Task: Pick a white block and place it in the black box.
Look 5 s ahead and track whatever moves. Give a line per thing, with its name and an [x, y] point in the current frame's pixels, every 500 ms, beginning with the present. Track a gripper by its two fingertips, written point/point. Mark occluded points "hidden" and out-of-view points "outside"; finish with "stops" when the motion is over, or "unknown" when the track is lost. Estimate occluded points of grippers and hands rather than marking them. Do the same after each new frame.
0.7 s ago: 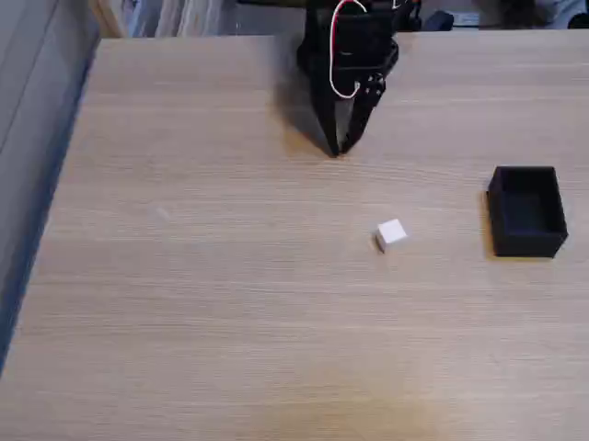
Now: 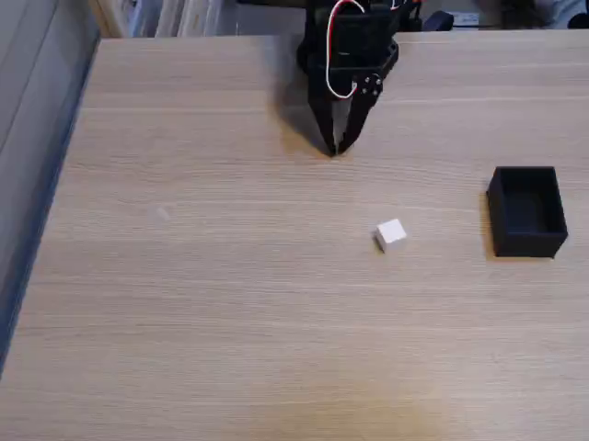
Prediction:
gripper: [338, 151]/[338, 151] [334, 151]/[334, 151] [345, 152]/[345, 152] [345, 152]/[345, 152] [348, 148]/[350, 148] [359, 143]/[403, 142] [368, 181]/[415, 180] [379, 222]/[422, 222] [371, 245]/[415, 247] [375, 240]/[401, 240] [385, 241]/[407, 241]

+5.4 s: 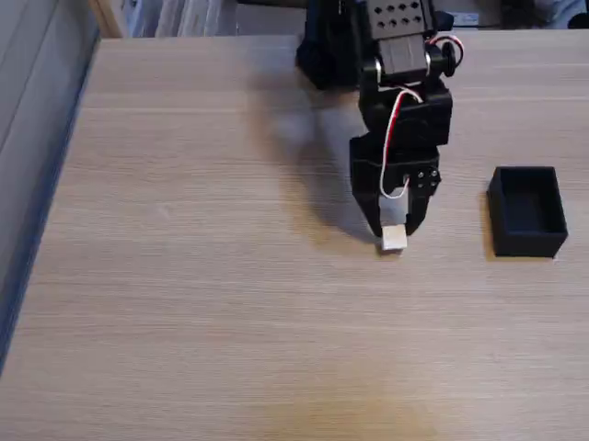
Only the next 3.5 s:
white block: [394, 238] [437, 204] [532, 141] [553, 157] [533, 201] [526, 218] stops
gripper: [385, 239]/[401, 238] [421, 212]/[438, 208] [530, 138]/[544, 130] [540, 166]/[555, 158] [537, 178]/[564, 165] [484, 165]/[484, 165] [380, 166]/[380, 166] [348, 153]/[349, 153]

